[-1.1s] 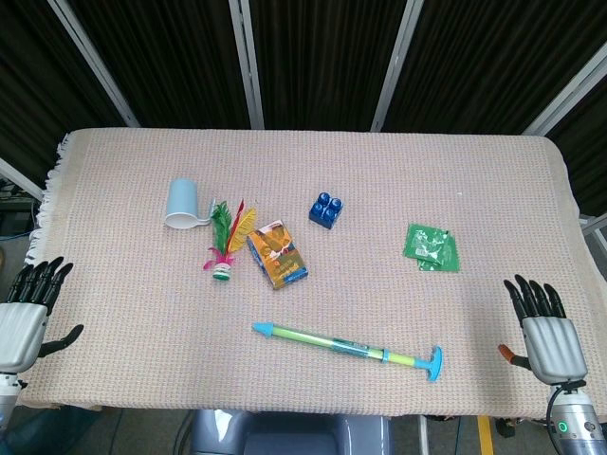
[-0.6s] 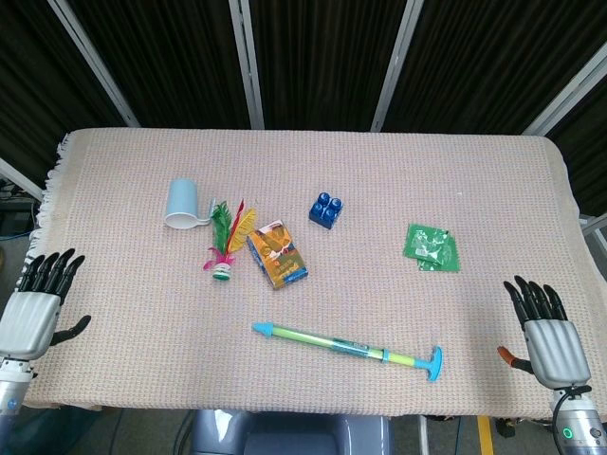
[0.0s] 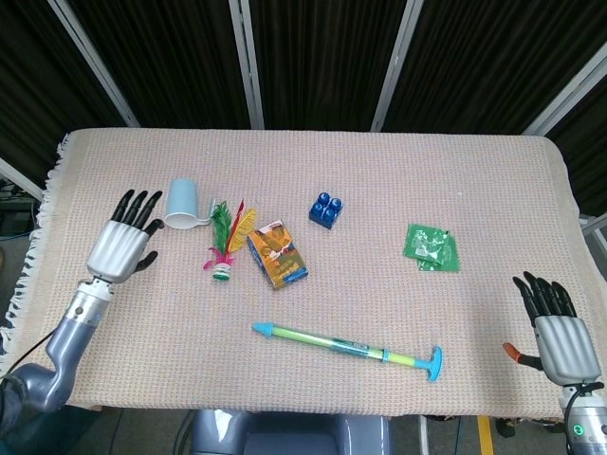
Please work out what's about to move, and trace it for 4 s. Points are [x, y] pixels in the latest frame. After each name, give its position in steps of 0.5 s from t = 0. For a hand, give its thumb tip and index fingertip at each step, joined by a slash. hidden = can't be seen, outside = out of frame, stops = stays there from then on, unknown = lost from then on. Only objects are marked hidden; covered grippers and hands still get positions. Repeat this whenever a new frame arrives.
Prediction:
colorful feather shuttlecock: [228, 241] [228, 241] [228, 241] [227, 241] [227, 242] [226, 244] [234, 260] [227, 278] [224, 276]
left robot hand: [156, 253]/[161, 225] [187, 238]/[198, 209] [217, 230]/[226, 207] [224, 229]/[230, 207] [228, 227]/[235, 209] [228, 226]/[234, 209] [236, 252]/[244, 235] [221, 281]/[228, 259] [170, 296]/[183, 242]

